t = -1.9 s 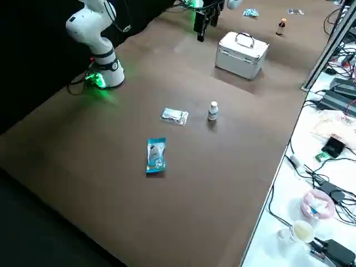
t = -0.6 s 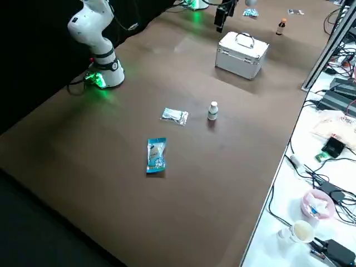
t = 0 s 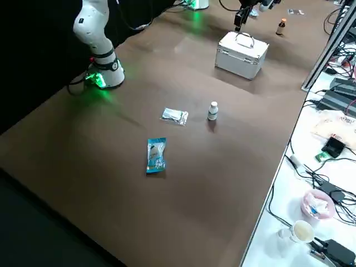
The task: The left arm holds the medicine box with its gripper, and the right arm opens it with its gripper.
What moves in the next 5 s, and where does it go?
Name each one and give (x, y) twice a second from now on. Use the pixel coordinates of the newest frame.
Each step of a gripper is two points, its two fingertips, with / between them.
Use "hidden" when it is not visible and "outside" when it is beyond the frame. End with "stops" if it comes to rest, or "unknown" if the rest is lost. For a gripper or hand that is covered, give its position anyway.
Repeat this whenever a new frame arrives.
left gripper: (238, 31)/(244, 22) (239, 33)/(245, 24) (240, 34)/(245, 27) (242, 35)/(246, 30) (244, 36)/(247, 32) (244, 37)/(247, 34) (244, 38)/(246, 35) stops
right gripper: (258, 3)/(270, 9) (253, 23)/(266, 29) (250, 35)/(264, 42) (251, 37)/(263, 43) (251, 39)/(263, 45) (250, 40)/(262, 45) stops

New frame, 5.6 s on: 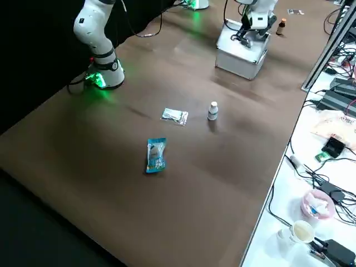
left gripper: (243, 44)/(245, 41) (238, 47)/(241, 44) (231, 57)/(238, 49) (224, 70)/(236, 54) (213, 70)/(227, 52) (201, 64)/(215, 45) (195, 52)/(210, 35) (190, 42)/(205, 25) (189, 42)/(204, 27) (190, 43)/(205, 28) (191, 45)/(205, 30)
right gripper: (250, 40)/(260, 45) (250, 40)/(260, 45) (250, 40)/(261, 45) (250, 40)/(261, 45) (250, 36)/(263, 42) (251, 31)/(266, 37) outside outside outside outside outside

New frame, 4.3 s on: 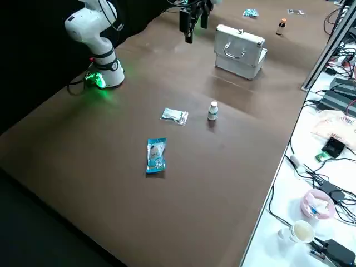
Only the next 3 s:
left gripper: (189, 43)/(204, 28) (190, 44)/(205, 29) (191, 46)/(206, 31) (192, 47)/(206, 32) stops

